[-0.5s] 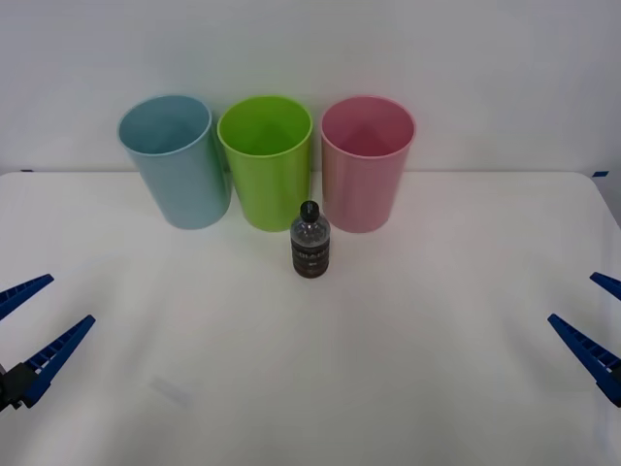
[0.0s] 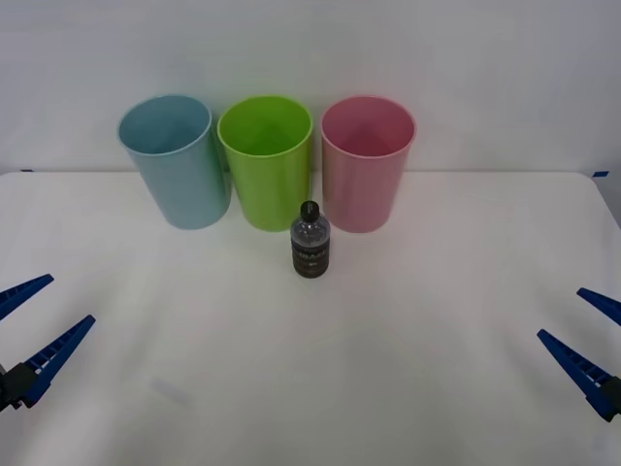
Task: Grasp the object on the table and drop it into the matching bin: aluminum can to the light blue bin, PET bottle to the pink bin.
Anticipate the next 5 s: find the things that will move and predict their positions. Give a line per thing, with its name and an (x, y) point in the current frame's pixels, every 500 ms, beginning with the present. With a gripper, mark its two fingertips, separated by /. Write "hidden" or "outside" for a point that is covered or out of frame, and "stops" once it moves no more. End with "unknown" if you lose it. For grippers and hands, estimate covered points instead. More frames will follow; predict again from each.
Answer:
dark PET bottle with black cap: (310, 243) (310, 243) (310, 243) (310, 243) (310, 243) (310, 243) (310, 243) (310, 243) (311, 241) (315, 239) (331, 235)
robot's right gripper: (546, 330)/(582, 292) (491, 333)/(526, 295) (437, 323)/(475, 285) (384, 309)/(424, 275) (343, 283)/(388, 253) (311, 271)/(356, 242) (292, 257)/(336, 230) (283, 248)/(328, 223) (295, 241)/(315, 229) (299, 238)/(309, 232) (313, 234)/(323, 228)

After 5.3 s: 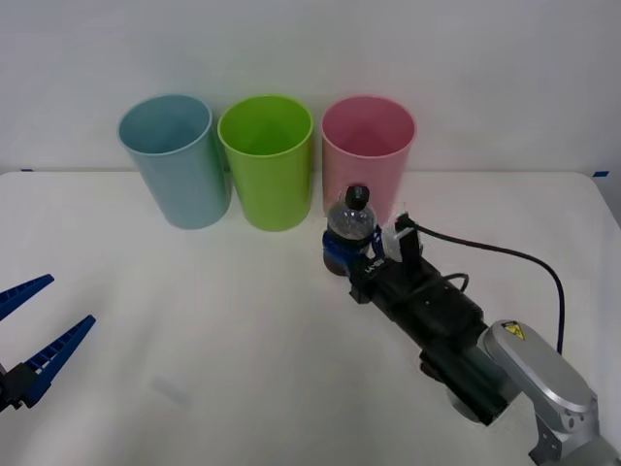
dark PET bottle with black cap: (348, 232) (387, 194) (442, 132) (450, 84) (415, 59) (381, 59) (371, 96) (361, 164) stops
robot's right gripper: (331, 229)/(342, 222) (364, 192)/(375, 185) (416, 133)/(426, 127) (438, 76)/(449, 73) (394, 54)/(405, 51) (358, 54)/(370, 51) (352, 57)/(375, 51) (343, 64)/(392, 49) (360, 83)/(409, 65) (397, 130)/(445, 105) (428, 215)/(471, 175)

